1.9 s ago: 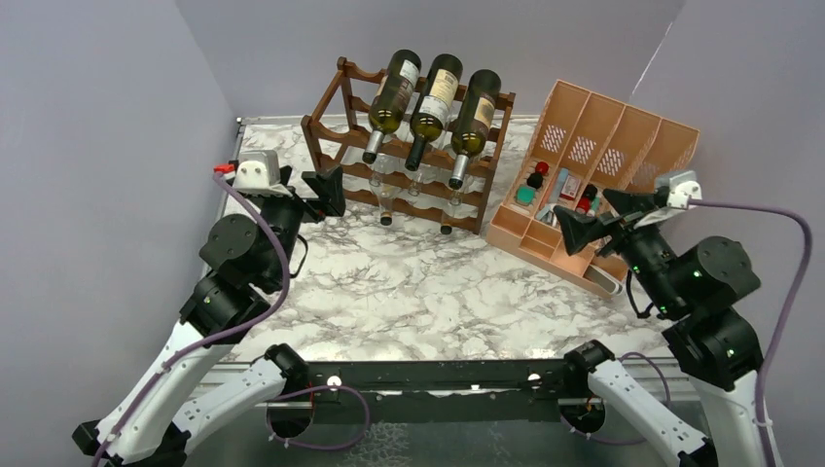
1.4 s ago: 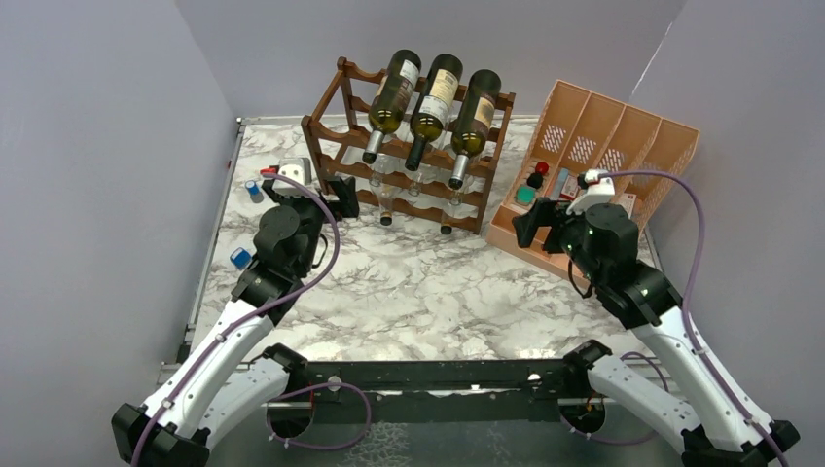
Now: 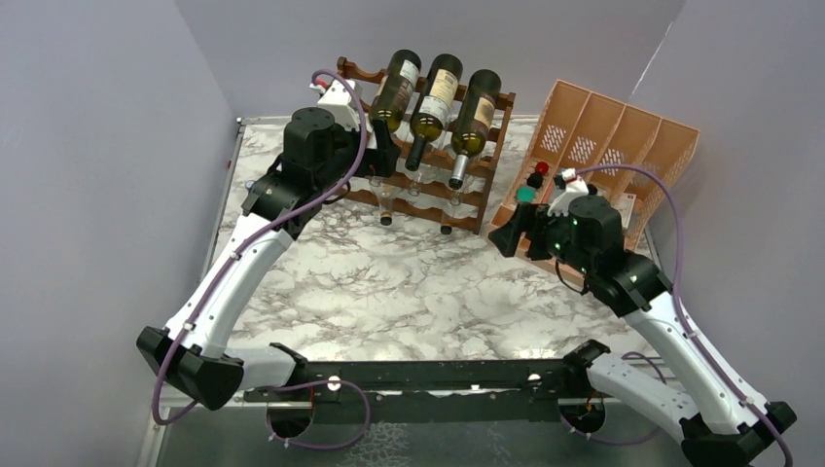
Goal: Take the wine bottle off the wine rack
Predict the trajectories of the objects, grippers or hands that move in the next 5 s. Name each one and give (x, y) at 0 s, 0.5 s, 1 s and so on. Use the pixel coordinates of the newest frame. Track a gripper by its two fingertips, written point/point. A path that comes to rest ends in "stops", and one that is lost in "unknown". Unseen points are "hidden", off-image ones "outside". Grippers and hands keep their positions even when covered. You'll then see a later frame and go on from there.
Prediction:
robot's left gripper: (358, 143)/(398, 148) (351, 167)/(391, 174) (340, 198)/(378, 206) (341, 207)/(378, 215) (350, 210)/(387, 218) stops
robot's right gripper: (491, 234)/(525, 233) (463, 157)/(501, 161) (466, 114)/(502, 128) (471, 114)/(512, 104) (509, 120)/(535, 78) (489, 88)/(527, 74) (475, 99)/(505, 115) (462, 109)/(489, 127) (460, 108)/(483, 128) stops

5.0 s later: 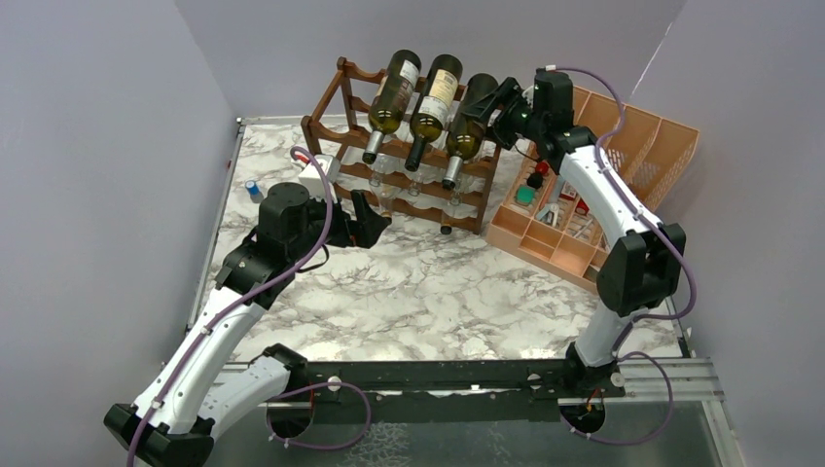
green wine bottle with silver neck: (469, 124) (470, 131) (469, 132) (477, 143) (474, 159) (473, 164) (472, 168) (474, 172) (474, 175) (458, 187) (416, 207)
robot's left gripper: (351, 215)/(387, 220) (352, 214)/(387, 221) (365, 203)/(397, 219) (384, 196)/(406, 237) (456, 195)/(464, 239) (477, 187)/(486, 222) (488, 196)/(493, 220) (498, 205)/(500, 217) (503, 205)/(506, 218) (493, 184)/(501, 198) (448, 144)/(463, 154)
robot's right gripper: (463, 114)/(478, 132) (465, 118)/(478, 138) (465, 117)/(476, 137) (477, 126)/(485, 146) (473, 144)/(480, 166) (473, 147)/(480, 169) (471, 153)/(477, 177) (473, 154)/(477, 179) (475, 155)/(482, 185) (480, 160)/(491, 184) (505, 156)/(529, 169)

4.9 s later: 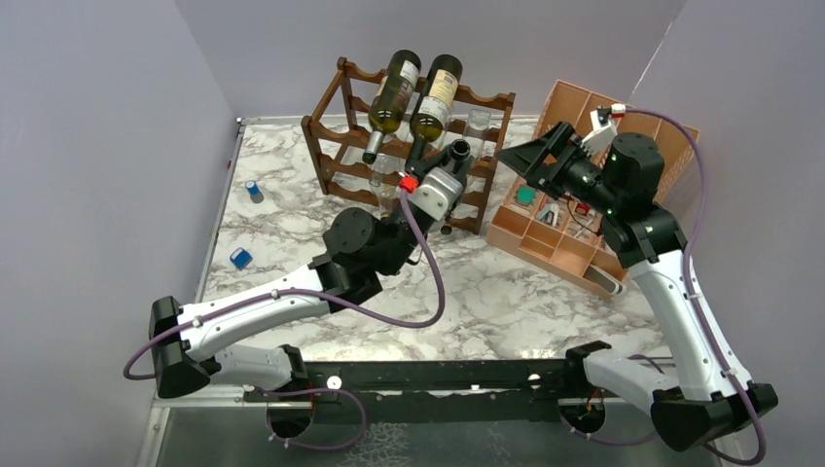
green wine bottle with silver neck: (427, 200) (371, 236) (306, 226) (275, 210) (266, 216) stops
robot's left gripper: (457, 144)/(472, 155) (378, 174)/(393, 180) (292, 167)/(305, 166) (246, 155)/(259, 151) (237, 162)/(249, 158) (239, 164)/(251, 159) (233, 174)/(255, 165) (220, 175)/(261, 156) (216, 168)/(259, 146) (283, 161)/(329, 164) (305, 180)/(347, 195)
robot's right gripper: (499, 153)/(519, 170) (521, 198)/(556, 201) (522, 209)/(558, 208) (524, 210)/(560, 208) (525, 213)/(561, 211) (526, 213)/(562, 212) (526, 213)/(561, 212) (527, 213)/(562, 212) (520, 200)/(556, 199) (475, 133)/(499, 141) (431, 102)/(454, 121)

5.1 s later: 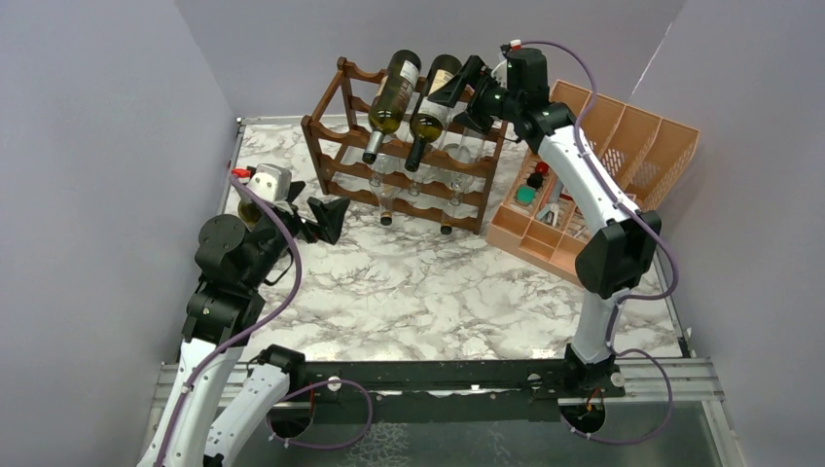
wine bottle with cream label and black neck: (434, 107) (434, 107) (432, 110) (433, 113) (439, 117) (443, 127) (449, 141) (454, 153) (456, 163) (457, 170) (450, 179)
robot's left gripper: (307, 181)/(349, 197) (314, 183)/(354, 200) (314, 184)/(354, 202) (315, 185)/(354, 202) (321, 185)/(359, 200) (351, 197)/(381, 230) (410, 172)/(428, 216) (460, 184)/(472, 221) (469, 189)/(477, 214) (478, 194)/(482, 207) (469, 180)/(476, 196)
robot's right gripper: (431, 99)/(454, 119) (429, 96)/(451, 119) (422, 95)/(440, 116) (424, 98)/(438, 119) (433, 98)/(442, 122) (438, 107)/(442, 134) (448, 119)/(449, 148) (456, 131)/(455, 162) (455, 142)/(454, 174) (459, 145)/(455, 179) (461, 155)/(460, 191)

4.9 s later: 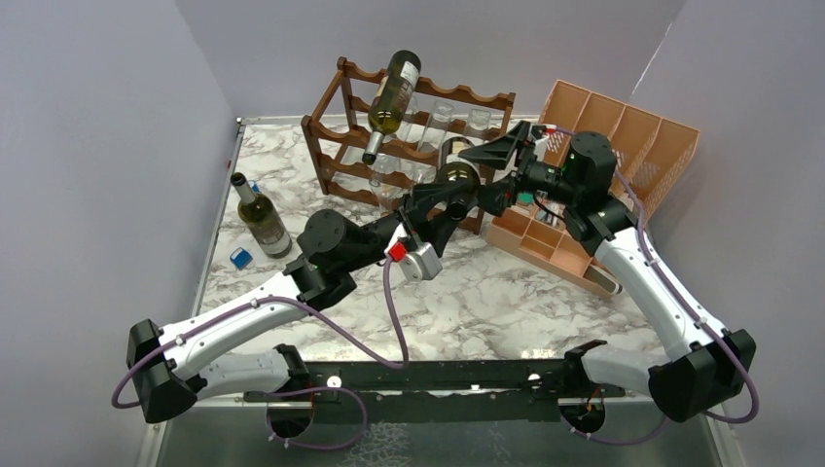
wine bottle with cream label and black neck: (456, 177) (409, 191) (360, 224) (314, 256) (282, 268) (258, 258) (251, 253) stops
robot's left gripper: (469, 179)/(476, 196) (421, 161)/(434, 176) (368, 162)/(383, 169) (312, 209)/(326, 210) (258, 224)/(271, 219) (219, 228)/(230, 219) (217, 221)/(228, 213) (210, 221)/(245, 200) (189, 213)/(226, 181) (233, 143)/(285, 137) (328, 91)/(369, 98)
robot's right gripper: (462, 155)/(460, 191) (466, 183)/(471, 209) (476, 180)/(494, 194) (485, 187)/(509, 197) (489, 192)/(516, 199) (495, 192)/(524, 197) (497, 193)/(525, 199) (495, 194)/(524, 199) (495, 197)/(525, 200) (492, 190)/(522, 198) (498, 191)/(530, 205)

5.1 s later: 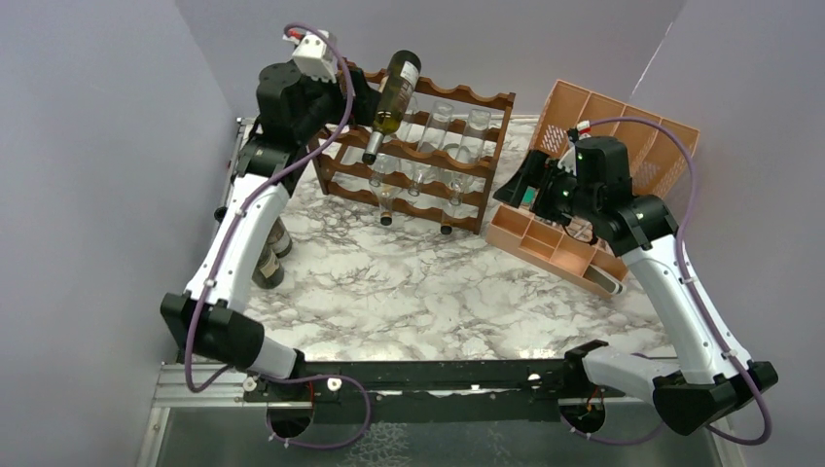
green wine bottle with brown label: (392, 101) (392, 100) (392, 99) (391, 100) (391, 102) (391, 102) (387, 167) (383, 232) (381, 251) (379, 272) (375, 280)
robot's left gripper: (340, 87)/(379, 93) (370, 87)/(407, 94) (377, 104)/(410, 112) (378, 105)/(407, 111) (374, 115)/(405, 120) (377, 109)/(407, 115) (380, 170)/(405, 180) (374, 239)/(395, 248) (372, 259)/(393, 265) (370, 282)/(392, 284) (369, 289)/(391, 291)
robot's right gripper: (498, 194)/(531, 207) (500, 202)/(535, 215) (501, 204)/(536, 216) (502, 208)/(536, 220) (500, 213)/(534, 222) (501, 208)/(535, 213) (487, 192)/(517, 185) (451, 182)/(469, 162) (423, 247)/(431, 204) (416, 288)/(404, 245) (396, 297)/(379, 259)

